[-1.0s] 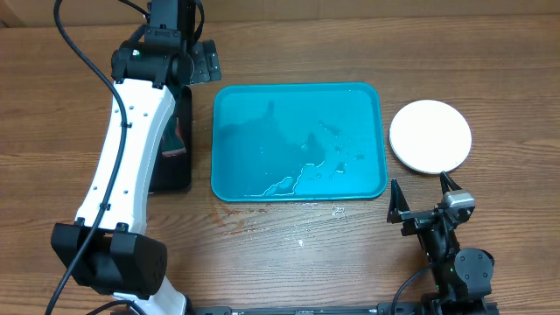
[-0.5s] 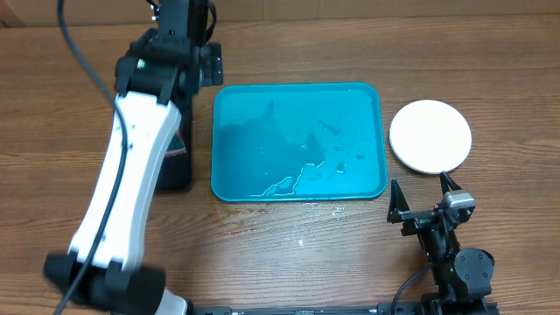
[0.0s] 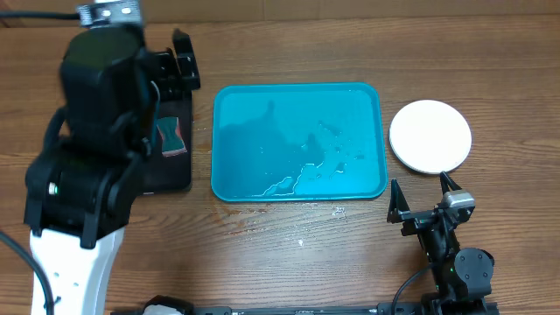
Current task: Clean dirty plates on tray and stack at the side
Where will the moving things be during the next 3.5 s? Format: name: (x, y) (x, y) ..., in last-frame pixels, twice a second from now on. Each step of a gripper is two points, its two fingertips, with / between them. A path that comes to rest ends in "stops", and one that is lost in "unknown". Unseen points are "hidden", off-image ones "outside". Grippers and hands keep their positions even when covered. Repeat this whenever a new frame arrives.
robot's left gripper: (108, 41)/(176, 31) (153, 111)/(203, 109) (149, 169)/(192, 164) (151, 189)/(194, 182) stops

